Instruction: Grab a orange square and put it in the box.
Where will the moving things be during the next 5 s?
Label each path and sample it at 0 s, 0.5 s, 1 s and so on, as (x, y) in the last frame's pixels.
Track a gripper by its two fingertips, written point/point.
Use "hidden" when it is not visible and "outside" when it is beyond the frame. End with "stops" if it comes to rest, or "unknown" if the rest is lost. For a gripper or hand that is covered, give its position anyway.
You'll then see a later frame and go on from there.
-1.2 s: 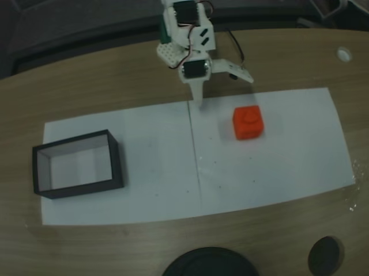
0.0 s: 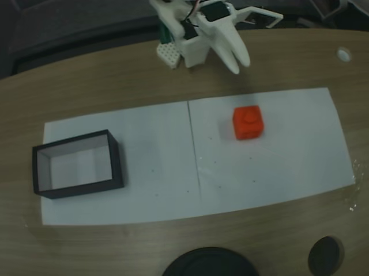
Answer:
orange block: (248, 122) (248, 122) (248, 122) (244, 124) (175, 129) (47, 140) (60, 155) (67, 167) (62, 175) stops
gripper: (240, 75)/(249, 71) (246, 94)/(264, 118) (240, 101)/(256, 128) (240, 111)/(253, 133) (207, 135)/(212, 152) (45, 130)/(30, 141) (68, 150)/(56, 164) (72, 150)/(46, 176) (147, 126)/(147, 128) (221, 87)/(221, 87) (209, 83)/(209, 83)

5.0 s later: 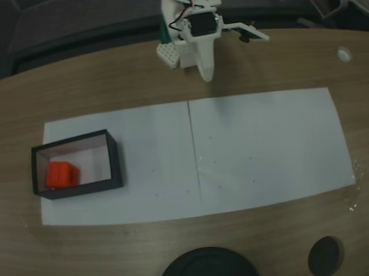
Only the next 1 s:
gripper: (209, 83)/(209, 83) (198, 82)/(198, 82) (197, 106)/(197, 106)

